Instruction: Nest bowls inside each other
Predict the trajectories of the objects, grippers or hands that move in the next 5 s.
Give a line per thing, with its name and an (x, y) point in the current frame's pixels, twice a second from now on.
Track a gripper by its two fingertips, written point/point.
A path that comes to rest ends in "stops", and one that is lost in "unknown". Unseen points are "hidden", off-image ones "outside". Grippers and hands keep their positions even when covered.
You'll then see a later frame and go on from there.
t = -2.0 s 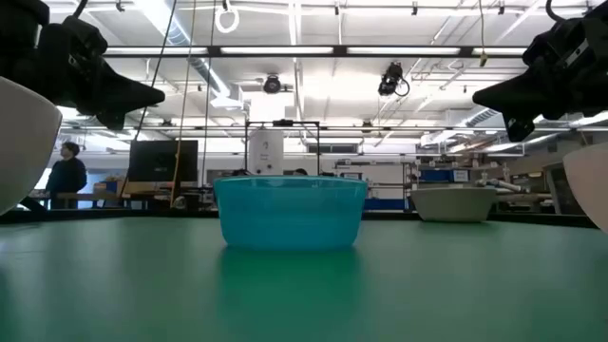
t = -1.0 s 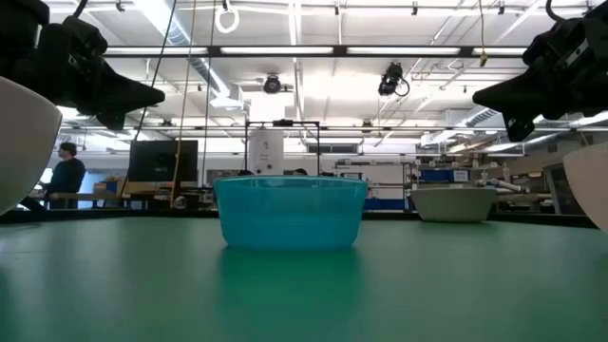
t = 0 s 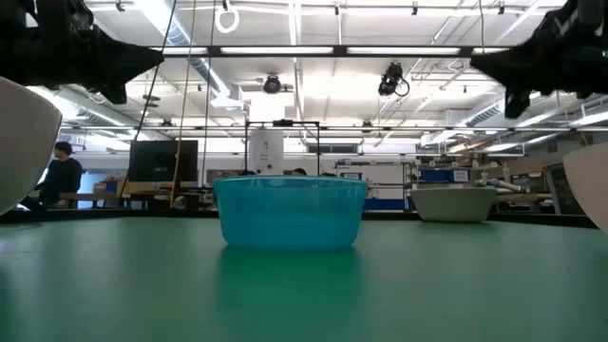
pale pink bowl: (591, 184) (591, 184) (591, 184) (591, 184) (586, 187) (494, 163) (345, 118) (276, 97) (259, 91) (243, 85) (164, 61)
robot's left gripper: (161, 56)/(160, 55) (167, 101)/(167, 100) (169, 113)/(169, 111) (159, 111)/(158, 110) (164, 117)/(163, 115) (177, 104)/(173, 88) (205, 71)/(204, 56) (212, 82)/(221, 76) (215, 85)/(223, 81) (210, 88)/(211, 88) (216, 85)/(216, 85)
robot's right gripper: (471, 59)/(470, 60) (450, 95)/(450, 96) (394, 79)/(394, 81) (583, 130)/(576, 137) outside/(586, 205) (457, 119)/(456, 119) (332, 75)/(333, 75) (318, 82)/(320, 82) (296, 73)/(298, 73) (282, 52)/(297, 53) outside

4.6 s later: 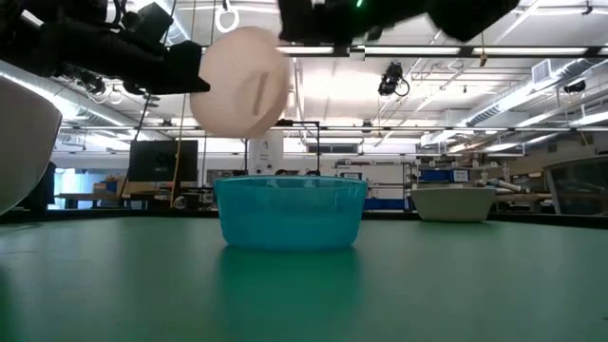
pale pink bowl: (239, 84) (145, 55) (59, 66) (15, 100) (16, 106) (15, 114) hidden (13, 120) stops
beige bowl: (453, 204) (453, 204) (453, 204) (453, 204) (453, 204) (453, 204) (453, 204) (466, 204) (458, 188) (432, 160) (406, 132)
robot's left gripper: (208, 87)/(208, 87) (215, 95)/(215, 95) (72, 64)/(72, 64) outside (2, 120)/outside outside (26, 121)/outside (62, 115)/(38, 87) (165, 105)/(161, 88) (192, 113)/(186, 103) (256, 66)/(250, 63)
robot's right gripper: (283, 31)/(299, 32) outside (328, 7)/(337, 16) (349, 68)/(360, 70) (388, 138)/(398, 138) (401, 147)/(411, 147) (405, 154)/(415, 153) (417, 203)/(426, 198) (441, 187)/(450, 181) (458, 202)/(459, 202) (405, 123)/(404, 123)

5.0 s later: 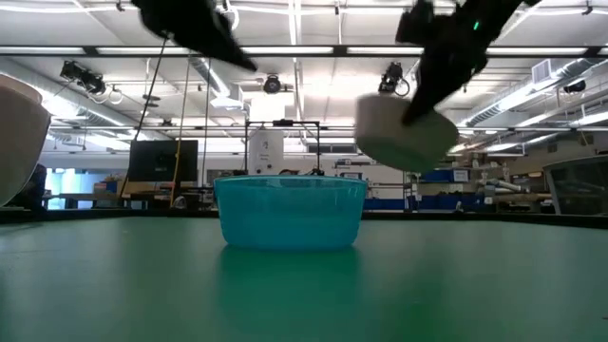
beige bowl: (406, 132) (366, 128) (346, 117) (267, 123) (125, 82) (32, 54) (15, 97) (13, 110) stops
translucent teal bowl: (290, 212) (290, 212) (290, 212) (290, 212) (290, 212) (290, 212) (290, 212) (290, 212) (290, 212) (290, 212) (291, 182)
robot's left gripper: (256, 66)/(250, 63) (306, 25)/(292, 31) (313, 86)/(299, 92) (255, 94)/(254, 94) (63, 51)/(61, 50) outside outside outside outside outside outside
robot's right gripper: (405, 123)/(404, 123) (389, 122)/(388, 122) (381, 114)/(379, 113) (364, 18)/(355, 23) outside (368, 11)/(370, 24) (347, 58)/(352, 71) (308, 141)/(318, 143) (310, 197)/(317, 195) (303, 136)/(310, 144) (322, 218)/(331, 218)

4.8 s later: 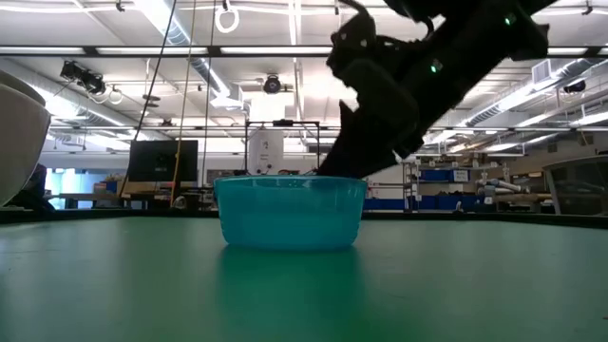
translucent teal bowl: (290, 212) (293, 136) (290, 77) (260, 83) (182, 66) (92, 45) (1, 24) hidden hidden hidden hidden
robot's left gripper: outside outside (264, 56)/(280, 54) (260, 77)/(260, 77) (84, 15)/(83, 15) outside outside outside outside outside (129, 41)/(122, 20)
robot's right gripper: (315, 189)/(325, 190) (312, 161)/(313, 161) (320, 59)/(321, 58) outside outside (370, 8)/(384, 10) (366, 8)/(380, 11) (366, 15)/(380, 17) (346, 40)/(359, 41) (304, 143)/(312, 144) (286, 164)/(292, 165)

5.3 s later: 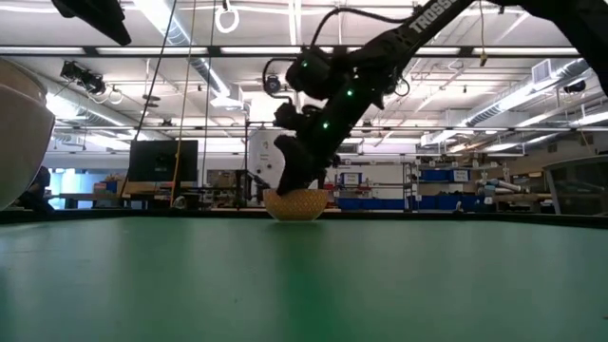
yellow patterned bowl: (295, 204) (300, 194) (267, 132) (235, 71) (138, 57) (25, 55) hidden hidden hidden hidden hidden
robot's left gripper: (131, 44)/(125, 22) (135, 45)/(127, 26) outside (202, 40)/(182, 27) (101, 44)/(100, 44) outside outside outside (259, 36)/(257, 29) (216, 59)/(216, 59) (200, 52)/(200, 52)
robot's right gripper: (279, 190)/(286, 189) (284, 190)/(284, 190) (246, 37)/(245, 40) (254, 7)/(247, 15) outside (312, 12)/(314, 25) (307, 5)/(310, 21) outside (406, 6)/(403, 22) (438, 50)/(437, 51) (417, 34)/(417, 34)

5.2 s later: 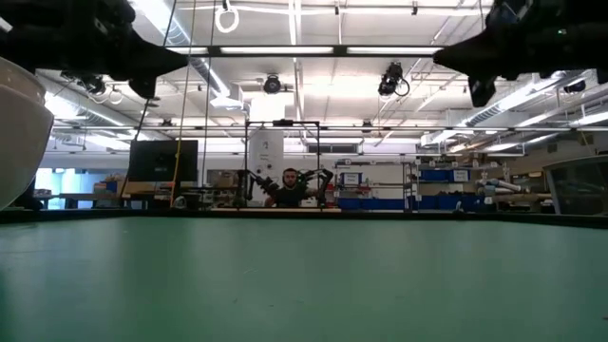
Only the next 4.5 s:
robot's left gripper: (187, 57)/(187, 57) (178, 74)/(178, 74) (176, 73)/(176, 73) (169, 74)/(169, 74) (166, 59)/(166, 59) (158, 45)/(158, 45) (144, 39)/(144, 39) (150, 53)/(150, 53) (151, 65)/(151, 65) (150, 81)/(150, 81)
robot's right gripper: (433, 56)/(433, 56) (459, 83)/(459, 83) (461, 82)/(461, 82) (471, 88)/(471, 88) (471, 73)/(471, 73) (468, 75)/(468, 75) (480, 60)/(480, 62) (483, 59)/(482, 60) (482, 73)/(482, 74) (481, 76)/(480, 77)

